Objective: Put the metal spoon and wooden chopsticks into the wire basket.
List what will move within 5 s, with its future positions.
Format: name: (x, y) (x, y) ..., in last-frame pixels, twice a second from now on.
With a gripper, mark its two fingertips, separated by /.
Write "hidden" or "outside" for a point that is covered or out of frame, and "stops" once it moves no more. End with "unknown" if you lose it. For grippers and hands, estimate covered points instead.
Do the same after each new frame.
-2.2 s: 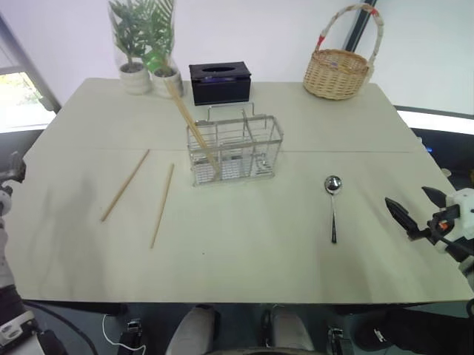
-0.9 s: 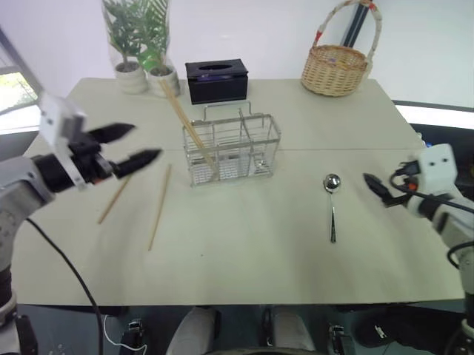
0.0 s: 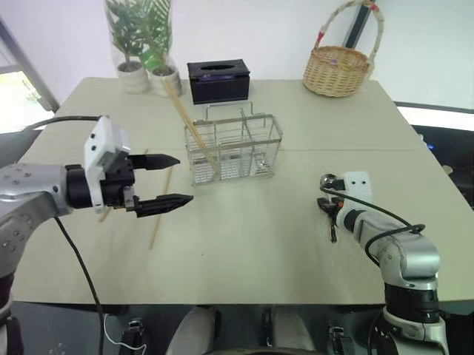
metal spoon: (331, 208) (337, 141) (305, 82) (248, 94) (252, 134) (253, 133) (257, 133) (261, 134) stops
wooden chopstick: (124, 186) (117, 189) (113, 191) (112, 191) (112, 191) (113, 190) (116, 189) (120, 187) (127, 178) (158, 138) (189, 98)
wooden chopstick: (161, 206) (156, 208) (152, 210) (151, 210) (151, 210) (153, 210) (155, 209) (158, 208) stops
left gripper: (181, 161)/(194, 197) (178, 146)/(195, 179) (168, 131)/(190, 161) (153, 124)/(180, 152) (124, 113)/(156, 135) (95, 121)/(127, 132) (107, 161)/(133, 168) (120, 176)/(136, 179) (132, 167)/(138, 167) (161, 127)/(166, 128) (189, 87)/(195, 89)
right gripper: (318, 200)/(341, 195) (334, 129)/(342, 127) (301, 70)/(309, 69) (238, 69)/(253, 69) (259, 67)/(289, 59) (301, 92)/(327, 66) (303, 171)/(317, 136) (308, 181)/(321, 144) (309, 178)/(324, 141) (311, 176)/(327, 142) (313, 174)/(330, 142)

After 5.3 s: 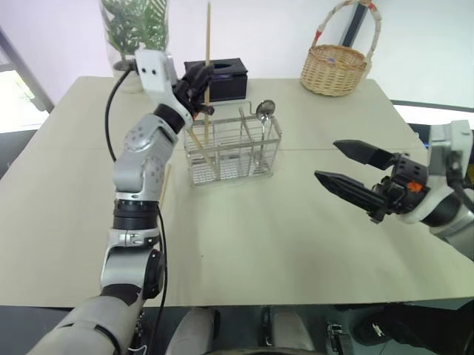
wooden chopstick: (207, 74) (189, 131) (192, 130) (188, 130) (194, 130) (195, 130) (196, 131) (196, 131) (195, 131) (193, 130) (188, 131)
wooden chopstick: (159, 207) (158, 208) (161, 206) (157, 208) (159, 207) (161, 206) (133, 115) (142, 13) (179, 61) (193, 101) (198, 124)
left gripper: (206, 64)/(213, 66) (155, 48)/(191, 45) (111, 128)/(143, 136) (157, 167)/(181, 172) (165, 176)/(175, 178) (167, 177)/(173, 179) (131, 87)/(137, 89) (124, 0)/(131, 0) (152, 13)/(170, 13) (158, 28)/(189, 29) (131, 23)/(171, 36)
right gripper: (314, 172)/(333, 143) (318, 166)/(337, 138) (307, 177)/(324, 148) (304, 177)/(322, 150) (305, 176)/(323, 150) (305, 173)/(324, 147) (307, 166)/(325, 138) (307, 166)/(324, 139) (308, 169)/(327, 143) (311, 169)/(331, 143) (313, 171)/(331, 143)

